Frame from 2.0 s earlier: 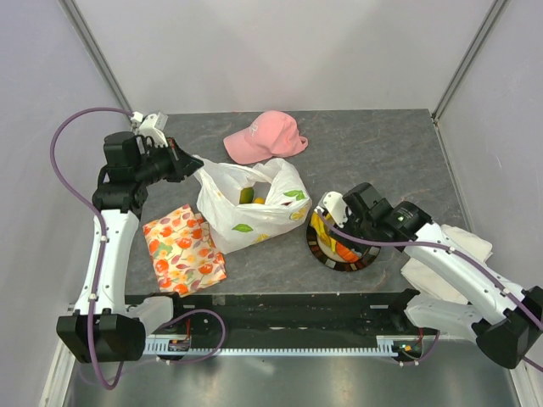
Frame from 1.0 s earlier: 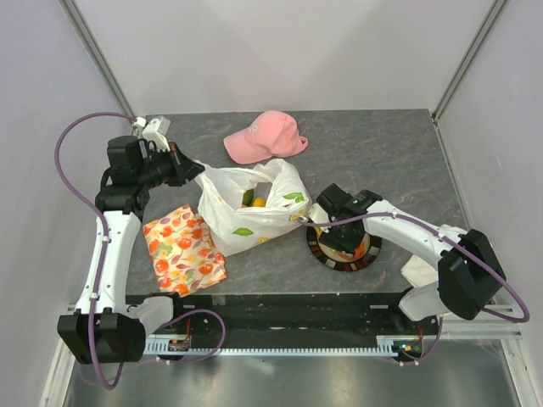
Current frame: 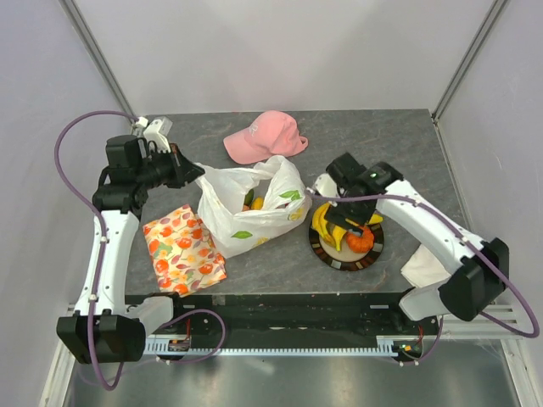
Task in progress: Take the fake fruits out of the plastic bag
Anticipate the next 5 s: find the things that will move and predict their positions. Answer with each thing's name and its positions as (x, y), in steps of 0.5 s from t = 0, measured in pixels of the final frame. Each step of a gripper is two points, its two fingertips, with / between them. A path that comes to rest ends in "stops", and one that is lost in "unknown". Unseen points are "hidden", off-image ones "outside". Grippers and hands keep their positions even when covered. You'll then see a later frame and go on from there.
white plastic bag with lemon print: (252, 207) (249, 214) (245, 221) (241, 226) (239, 221) (237, 216) (245, 211) (243, 201) stops
green-yellow mango: (249, 198) (246, 200) (243, 201) (241, 202) (240, 201) (239, 199) (246, 167) (299, 199) (333, 241) (337, 250) (343, 252)
orange peach: (244, 213) (243, 216) (241, 218) (238, 221) (234, 220) (233, 217) (242, 215) stops
red apple: hidden hidden hidden (272, 225) (266, 221) hidden (274, 214) (273, 212) (273, 212) (267, 218) (266, 218)
robot's left gripper: (203, 170)/(203, 170) (203, 198)/(203, 198) (202, 220)/(202, 220) (179, 217)/(179, 217) (178, 221)/(178, 221) (182, 219)/(182, 219) (189, 200)/(189, 200) (190, 180)/(190, 180) (190, 179)/(190, 179) (188, 187)/(188, 187) (188, 187)/(188, 187)
robot's right gripper: (355, 232)/(366, 211) (276, 206)/(279, 195) (285, 246)/(286, 238) (251, 226)/(257, 213) (228, 206)/(245, 189) (233, 206)/(247, 196) (243, 178)/(255, 165) (298, 210)/(303, 188) (342, 260)/(338, 239) (338, 262)/(335, 241) (349, 263)/(342, 242)

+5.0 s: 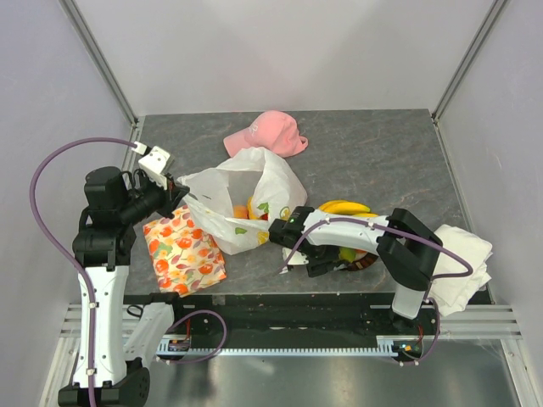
white plastic bag with lemon print: (244, 200) (244, 200) (244, 199) (245, 199) (245, 199) (245, 199) (245, 201) (246, 215) (243, 227) (242, 234) (241, 232)
red apple: (266, 218) (266, 218) hidden (266, 215) (266, 215) (266, 215) (266, 215) hidden (271, 229) hidden hidden
oblong yellow fruit: (254, 211) (254, 211) (254, 211) (254, 211) (255, 211) (255, 211) (255, 212) (254, 218) (254, 224) stops
robot's left gripper: (188, 187)/(188, 187) (188, 187)/(188, 187) (188, 185)/(188, 185) (190, 183)/(190, 183) (190, 182)/(190, 182) (190, 182)/(190, 182) (190, 186)/(190, 186) (190, 215)/(190, 215) (178, 232)/(178, 232) (167, 245)/(167, 245) (168, 244)/(168, 244)
robot's right gripper: (349, 264)/(342, 242) (348, 266)/(340, 238) (333, 252)/(326, 222) (334, 253)/(331, 241) (338, 273)/(338, 273) (332, 268)/(332, 268) (315, 254)/(315, 253) (251, 227)/(253, 203) (267, 248)/(272, 230) (244, 225)/(253, 203) (234, 232)/(243, 213)

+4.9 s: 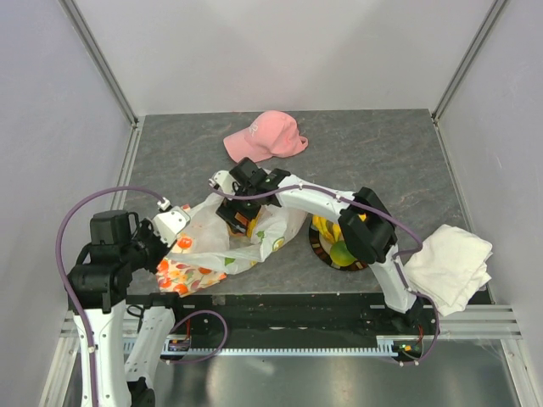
white plastic bag with lemon print: (241, 232) (243, 226) (246, 219) (248, 216) (248, 214) (248, 213) (247, 214) (247, 216) (247, 217) stops
orange peach: (239, 223) (249, 208) (288, 194) (327, 197) (335, 216) (341, 230) (329, 234) (314, 246) (320, 248) stops
robot's left gripper: (168, 244)/(168, 244) (170, 232)/(170, 232) (176, 213)/(176, 213) (176, 209)/(176, 209) (175, 208)/(175, 208) (176, 206)/(176, 206) (176, 206)/(176, 206) (177, 210)/(177, 210) (178, 212)/(178, 212) (180, 211)/(180, 211) (182, 214)/(182, 214)
robot's right gripper: (234, 231)/(245, 210) (241, 221)/(245, 199) (283, 214)/(284, 188) (332, 201)/(343, 183) (339, 239)/(348, 222) (341, 237)/(352, 222) (330, 236)/(339, 218) (318, 252)/(316, 231) (326, 255)/(320, 234) (329, 258)/(321, 232) (293, 211)/(293, 179)

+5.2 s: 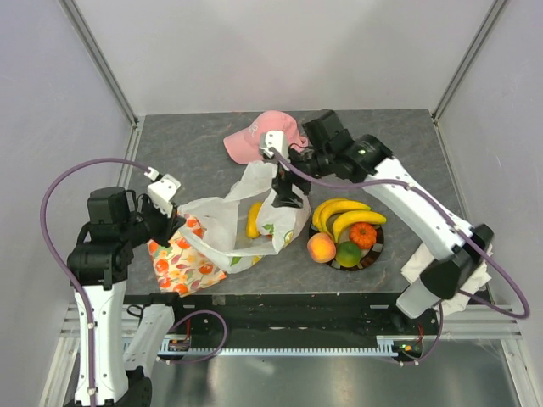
white plastic bag with lemon print: (249, 222) (246, 228) (242, 229) (241, 227) (240, 226) (241, 214) (246, 200) (247, 155) (251, 185) (253, 203) (251, 196)
red apple: (269, 231) hidden (268, 218) (270, 222) (269, 221) hidden hidden (268, 183) hidden hidden (257, 195)
oblong yellow fruit: (254, 220) (254, 221) (253, 219) (252, 218) (251, 215) (251, 204) (248, 194) hidden hidden hidden (238, 188)
robot's left gripper: (185, 219)/(185, 219) (185, 228)/(185, 228) (179, 233)/(179, 233) (180, 235)/(180, 235) (180, 231)/(180, 231) (180, 231)/(180, 231) (185, 202)/(185, 202) (179, 78)/(179, 78) (195, 196)/(195, 196) (196, 212)/(196, 212) (203, 199)/(203, 199)
robot's right gripper: (272, 204)/(275, 180) (264, 237)/(266, 226) (255, 223)/(266, 202) (246, 216)/(259, 201) (244, 218)/(258, 200) (248, 217)/(260, 201) (270, 212)/(282, 191) (275, 149)/(291, 132) (275, 209)/(286, 189) (271, 216)/(282, 195) (264, 204)/(275, 183)

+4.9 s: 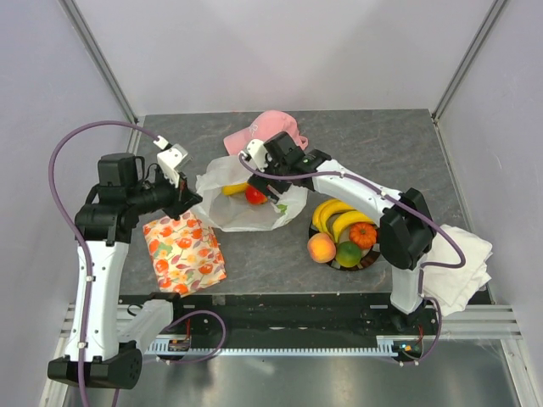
white plastic bag with lemon print: (251, 195) (252, 200) (251, 195) (249, 191) (249, 188) (249, 187) stops
red apple: (256, 193) (263, 201) (260, 200) (256, 199) (250, 194) (249, 196) (293, 214) (338, 232) (338, 228) (335, 223) (341, 227)
robot's left gripper: (201, 197)/(201, 197) (205, 197)/(205, 197) (205, 197)/(205, 197) (206, 197)/(206, 197) (205, 198)/(205, 198) (205, 197)/(205, 197) (205, 188)/(205, 188) stops
robot's right gripper: (266, 196)/(279, 175) (252, 210)/(259, 196) (253, 206)/(268, 188) (253, 209)/(269, 192) (245, 200)/(261, 183) (246, 203)/(257, 189) (290, 202)/(299, 179) (344, 244)/(354, 224) (336, 235)/(345, 216) (331, 230)/(340, 211) (333, 232)/(345, 207)

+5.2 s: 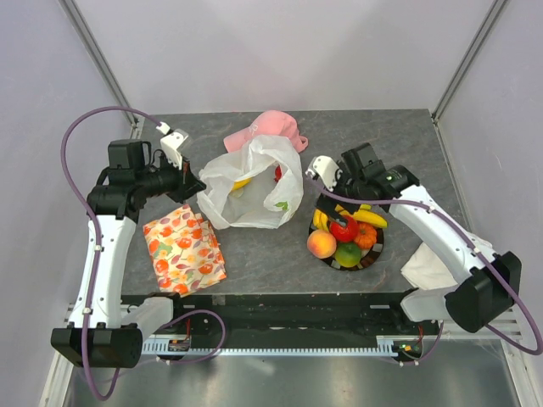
white plastic bag with lemon print: (252, 184) (251, 188) (251, 193) (253, 192) (251, 195) (251, 198) (250, 201) (247, 198) (244, 195) (248, 195) (254, 196)
oblong yellow fruit: (238, 182) (238, 182) (240, 183) (238, 192) (245, 194) (244, 195) (243, 196) (238, 196) (235, 195) (255, 199) (266, 213)
small red fruit: (279, 174) hidden hidden hidden (281, 184) (279, 185) (278, 186) hidden hidden hidden hidden
robot's left gripper: (205, 185)/(205, 185) (205, 194)/(205, 194) (204, 206)/(204, 206) (203, 220)/(203, 220) (207, 222)/(207, 222) (207, 219)/(207, 219) (205, 224)/(205, 224) (207, 225)/(207, 225) (211, 225)/(211, 225) (211, 209)/(211, 209) (213, 196)/(213, 196)
robot's right gripper: (330, 218)/(343, 193) (269, 195)/(278, 172) (250, 200)/(262, 183) (285, 203)/(298, 185) (277, 191)/(292, 171) (265, 190)/(280, 171) (240, 206)/(258, 191) (229, 199)/(250, 192) (226, 195)/(242, 192) (258, 176)/(266, 174) (284, 192)/(286, 190)

